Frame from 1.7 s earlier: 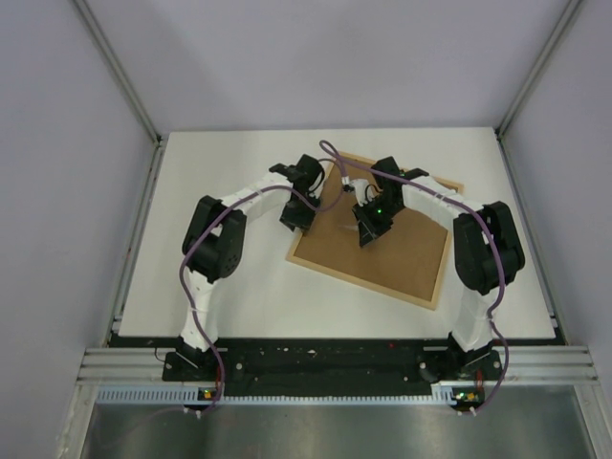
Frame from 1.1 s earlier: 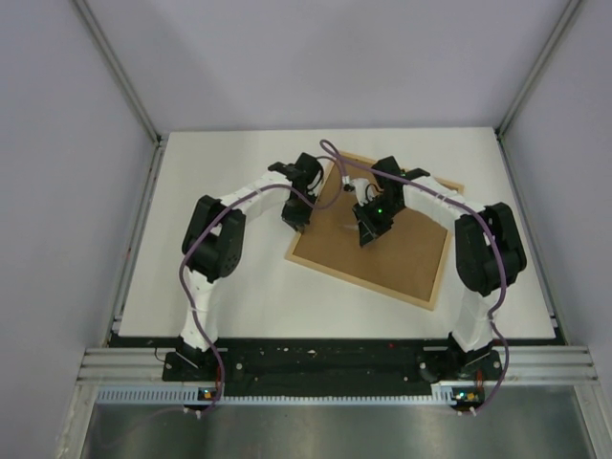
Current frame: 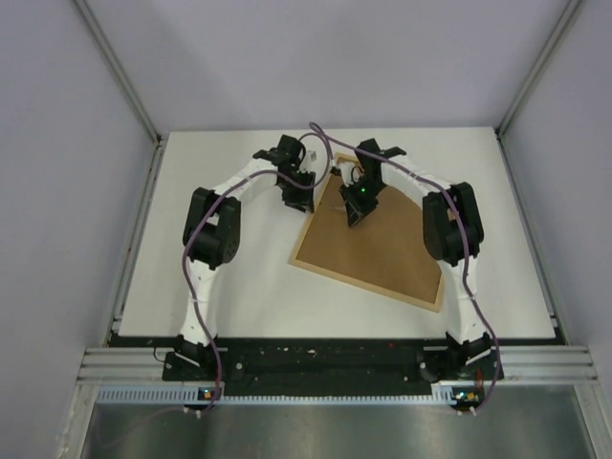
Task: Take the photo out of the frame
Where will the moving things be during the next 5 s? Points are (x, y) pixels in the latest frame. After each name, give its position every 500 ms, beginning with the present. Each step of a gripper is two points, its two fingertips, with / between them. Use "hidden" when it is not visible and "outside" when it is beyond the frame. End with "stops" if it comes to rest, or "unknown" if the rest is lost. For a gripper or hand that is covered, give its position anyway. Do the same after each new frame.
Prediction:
light wooden picture frame: (383, 226) (385, 227) (387, 228) (389, 229) (389, 229) (389, 229) (389, 228) (389, 227) (387, 225) (388, 219) (387, 212)
brown backing board: (383, 226) (385, 227) (387, 228) (389, 229) (389, 229) (389, 229) (389, 228) (389, 227) (387, 225) (388, 219) (387, 212)
robot's left gripper: (306, 211)/(313, 211) (312, 215)/(315, 215) (313, 216)/(316, 216) (315, 217)/(318, 217) (315, 218)/(318, 218) (316, 218)/(318, 218) (317, 218)/(319, 218) (318, 217)/(319, 217) (315, 219)/(316, 219) stops

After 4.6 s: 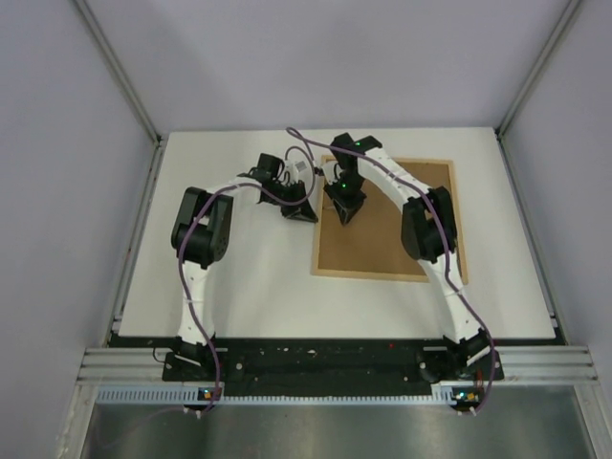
thin clear screwdriver: (340, 208) (347, 206) (378, 193) (378, 207) (377, 207) (376, 208) (375, 209) (373, 211) (373, 211) (370, 201) (368, 194)
robot's left gripper: (318, 222)/(319, 221) (316, 224)/(319, 223) (308, 189)/(321, 188) (306, 205)/(332, 212) (307, 205)/(323, 209) (314, 208)/(320, 209) (315, 208)/(321, 209) (315, 210)/(319, 209) (317, 200)/(324, 198) (309, 197)/(322, 195) (318, 196)/(318, 196)
robot's right gripper: (342, 224)/(343, 223) (344, 226)/(346, 225) (379, 209)/(381, 207) (378, 222)/(380, 221) (375, 222)/(377, 221) (374, 222)/(376, 221) (373, 222)/(375, 221) (372, 223)/(374, 222) (371, 226)/(373, 225) (368, 211)/(370, 210) (366, 204)/(368, 203)

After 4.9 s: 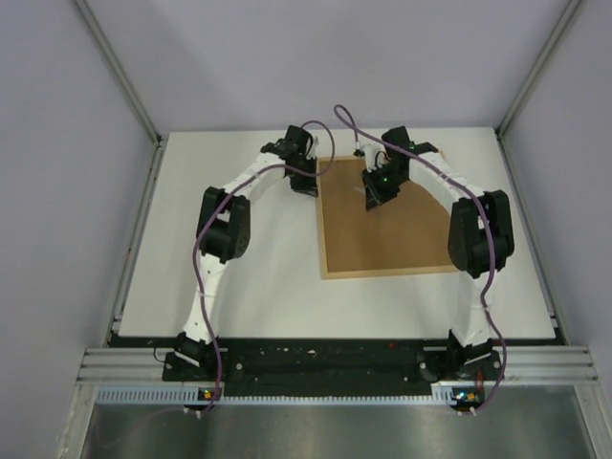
light wooden picture frame: (388, 212) (395, 216) (401, 220) stops
brown backing board: (388, 212) (395, 216) (401, 220) stops
thin clear screwdriver: (368, 194) (365, 192) (361, 190) (356, 195) (353, 198) (353, 196) (370, 187) (385, 190) (389, 191) stops
robot's left gripper: (317, 196)/(317, 196) (329, 208)/(330, 208) (304, 204)/(310, 202) (312, 200)/(320, 197) (320, 200)/(327, 195) (324, 201)/(333, 197) (324, 201)/(333, 197) (320, 195)/(330, 192) (320, 195)/(331, 194) stops
robot's right gripper: (368, 209)/(369, 208) (365, 209)/(367, 208) (364, 209)/(365, 208) (361, 209)/(362, 208) (354, 213)/(355, 211) (353, 212)/(355, 210) (381, 199)/(382, 198) (394, 213)/(396, 212) (394, 209)/(396, 208) stops

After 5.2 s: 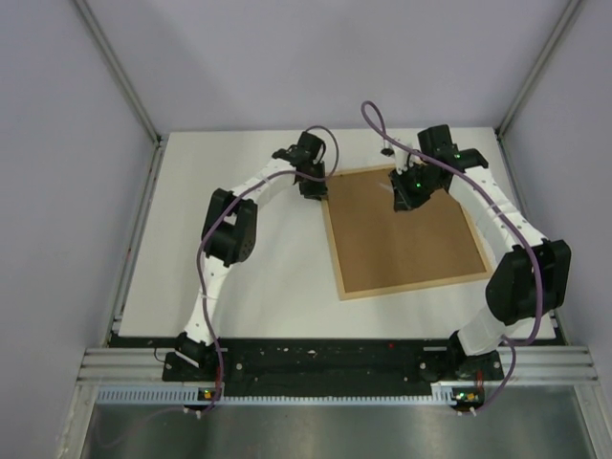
light wooden picture frame: (399, 226) (376, 236) (347, 245) (342, 247) (342, 247) (342, 247) (342, 247) (342, 247) (342, 256) stops
brown backing board: (399, 226) (376, 236) (347, 245) (342, 247) (342, 247) (342, 247) (342, 247) (342, 247) (342, 256) stops
thin clear screwdriver: (393, 191) (437, 185) (444, 200) (443, 216) (439, 220) (438, 221) hidden (438, 221) stops
robot's left gripper: (322, 199)/(326, 198) (301, 207)/(305, 206) (267, 213)/(276, 213) (265, 209)/(282, 209) (257, 198)/(283, 200) (249, 217)/(276, 220) (253, 234)/(276, 236) (265, 235)/(274, 236) (273, 234)/(274, 234) (273, 230)/(275, 230) (273, 225)/(276, 225)
robot's right gripper: (397, 208)/(399, 206) (435, 199)/(438, 198) (442, 218)/(444, 218) (439, 223)/(448, 222) (437, 224)/(451, 223) (422, 196)/(437, 191) (381, 247)/(388, 229) (350, 278)/(353, 258) (332, 300)/(332, 280) (319, 318)/(316, 297) (306, 322)/(302, 299)

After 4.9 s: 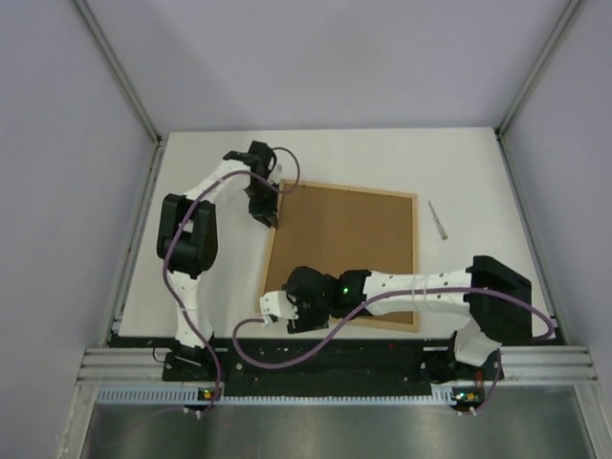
light wooden picture frame: (343, 252) (344, 249) (344, 248) (347, 239) (349, 228) (352, 216) (352, 209) (352, 195) (371, 167) (386, 135) (374, 147)
brown backing board: (343, 252) (344, 249) (344, 248) (347, 239) (349, 228) (352, 216) (352, 209) (352, 195) hidden hidden hidden
sunset landscape photo: hidden hidden hidden hidden hidden hidden hidden hidden hidden (382, 142) (366, 151)
cream mat board: hidden hidden hidden hidden hidden hidden hidden hidden hidden (384, 139) (371, 150)
robot's left gripper: (273, 226)/(275, 226) (275, 223)/(277, 222) (275, 221)/(277, 221) (275, 216)/(276, 216) (272, 205)/(272, 205) (243, 189)/(244, 189) (241, 192)/(242, 191) (239, 189)/(239, 189) (232, 188)/(233, 188) (235, 189)/(236, 189) (238, 191)/(239, 191)
robot's right gripper: (307, 319)/(304, 297) (297, 323)/(294, 302) (293, 308)/(293, 292) (305, 297)/(304, 291) (311, 282)/(311, 279) (304, 249)/(304, 245) (300, 229)/(301, 224) (297, 195)/(299, 190) (318, 123)/(323, 119) (358, 79)/(364, 77) (357, 76)/(362, 75)

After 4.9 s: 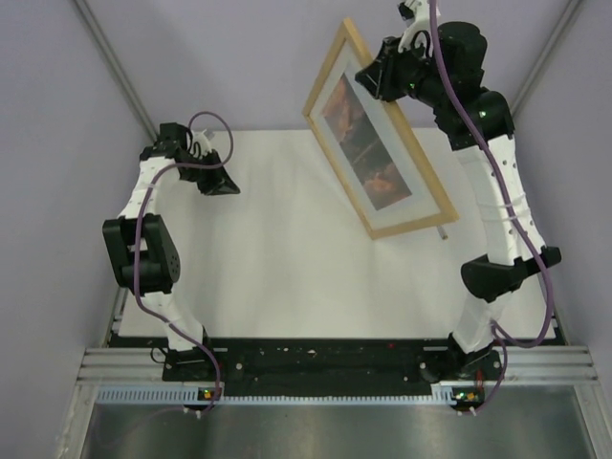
light wooden picture frame: (375, 142) (367, 184) (354, 222) (338, 235) (331, 237) (330, 241) (330, 243) (328, 237) (300, 223) (257, 219) (229, 233)
sunset landscape photo: (366, 146) (362, 185) (354, 221) (341, 239) (335, 244) stops
cream mat board: (372, 144) (365, 186) (354, 223) (338, 243) (331, 248) stops
robot's left gripper: (238, 191)/(238, 191) (240, 191)/(240, 190) (243, 199)/(244, 198) (246, 204)/(247, 203) (251, 216)/(252, 215) (252, 233)/(265, 228) (256, 229)/(269, 228) (257, 230)/(262, 229) (237, 203)/(243, 203) (174, 212)/(180, 212) (154, 227)/(161, 227)
robot's right gripper: (357, 74)/(362, 73) (383, 86)/(387, 87) (393, 164)/(397, 165) (396, 200)/(401, 203) (387, 204)/(392, 206) (389, 208)/(400, 211) (392, 212)/(402, 214) (391, 216)/(397, 217) (379, 183)/(385, 183) (314, 189)/(319, 189) (288, 203)/(293, 202)

